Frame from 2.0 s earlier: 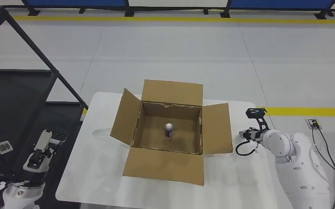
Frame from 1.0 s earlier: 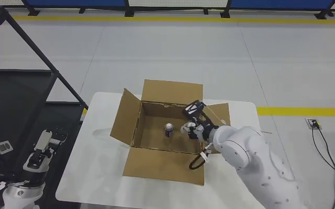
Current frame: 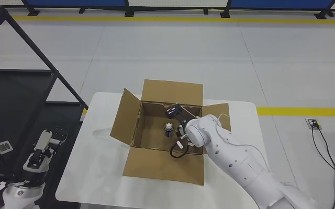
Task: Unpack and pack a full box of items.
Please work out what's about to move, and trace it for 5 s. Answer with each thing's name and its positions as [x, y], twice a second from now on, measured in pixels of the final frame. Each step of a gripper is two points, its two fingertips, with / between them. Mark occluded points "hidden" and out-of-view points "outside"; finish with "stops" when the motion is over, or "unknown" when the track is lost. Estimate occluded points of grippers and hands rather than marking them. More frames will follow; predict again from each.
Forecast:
robot's left gripper: [59, 129]/[47, 133] [59, 129]/[47, 133] [78, 129]/[75, 127] [109, 125]/[115, 125] [124, 127]/[133, 129] [136, 128]/[148, 131] [147, 136]/[160, 139] [147, 137]/[160, 136] [147, 138]/[159, 134] [146, 136]/[158, 132] [124, 130]/[127, 129]
robot's right gripper: [174, 133]/[185, 125] [175, 126]/[190, 117] [188, 124]/[210, 112] [205, 124]/[224, 113] [222, 118]/[238, 120] [218, 119]/[228, 119] [199, 122]/[204, 121] [184, 126]/[191, 123] [176, 124]/[188, 124] [176, 123]/[188, 121] [184, 118]/[198, 114]

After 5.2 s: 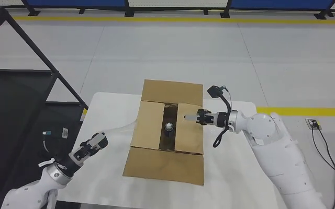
robot's left gripper: [104, 137]/[102, 134] [114, 160]/[115, 155] [128, 170]/[130, 168] [127, 162]/[124, 158] [125, 149]/[122, 142] [126, 139]/[127, 132] [131, 135]/[134, 125] [135, 132]/[140, 122] [139, 128]/[148, 117] [140, 128]/[149, 117] [139, 123]/[147, 112]
robot's right gripper: [184, 117]/[198, 114] [199, 93]/[210, 101] [206, 82]/[217, 95] [196, 87]/[207, 101] [198, 83]/[201, 98] [200, 79]/[201, 91] [195, 85]/[196, 98] [189, 89]/[193, 109] [188, 89]/[192, 110] [185, 97]/[191, 118] [187, 107]/[191, 126]

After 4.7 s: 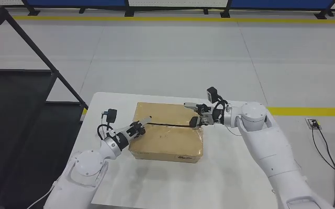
clear packing tape strip: [115, 131] [115, 131] [115, 131] [115, 131] [115, 131] [114, 131] [110, 129] [102, 122] [97, 115] [102, 108] [115, 106]
robot's left gripper: [141, 127]/[150, 117] [129, 118]/[134, 106] [95, 120]/[92, 107] [99, 125]/[94, 112] [117, 146]/[111, 127] [119, 142]/[113, 121] [120, 130]/[111, 110] [109, 121]/[99, 104] [106, 115]/[101, 101] [110, 111]/[109, 100] [120, 111]/[124, 102]
robot's right gripper: [185, 103]/[191, 123] [187, 109]/[192, 127] stops

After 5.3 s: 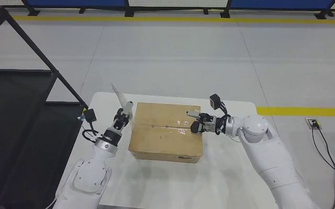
clear packing tape strip: [125, 106] [130, 106] [134, 106] [139, 104] [149, 105] [161, 112] [161, 118] stops
robot's left gripper: [126, 111]/[131, 103] [130, 111]/[136, 102] [133, 112]/[141, 104] [134, 111]/[144, 103] [136, 108]/[145, 98] [139, 112]/[150, 106] [126, 108]/[122, 99] [100, 123]/[90, 113] [107, 125]/[101, 117] [106, 126]/[100, 117] [104, 126]/[97, 117]
robot's right gripper: [187, 111]/[192, 127] [188, 111]/[192, 126] [195, 115]/[196, 128] [201, 126]/[199, 134] [201, 126]/[199, 134] [199, 124]/[198, 133] [199, 116]/[197, 126] [184, 93]/[193, 108] [189, 93]/[199, 112] [186, 96]/[196, 117] [186, 102]/[193, 117]

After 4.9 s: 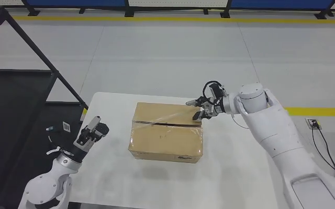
clear packing tape strip: [161, 118] [162, 119] [162, 120] [164, 123] stops
robot's left gripper: [104, 126]/[97, 117] [103, 123]/[96, 113] [110, 119]/[103, 109] [126, 120]/[125, 110] [136, 121]/[138, 112] [140, 121]/[142, 109] [138, 117]/[138, 105] [140, 117]/[141, 103] [140, 116]/[139, 103] [141, 119]/[141, 107] [142, 119]/[142, 106]
robot's right gripper: [186, 101]/[194, 118] [187, 110]/[187, 110] [185, 110]/[185, 110] [187, 117]/[187, 117] [189, 118]/[189, 118] [189, 119]/[189, 119] [189, 118]/[189, 118] [189, 118]/[190, 118] [190, 116]/[190, 116] [191, 116]/[191, 117] [190, 109]/[196, 120]

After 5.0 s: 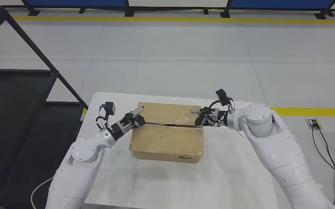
robot's right gripper: [190, 109]/[196, 120] [184, 100]/[192, 118] [178, 109]/[180, 112] [178, 115]/[178, 115] [189, 104]/[191, 107] [194, 103]/[203, 116] [189, 109]/[194, 114] [187, 108]/[192, 112] [188, 112]/[188, 112] [187, 112]/[187, 112] [186, 114]/[186, 114]

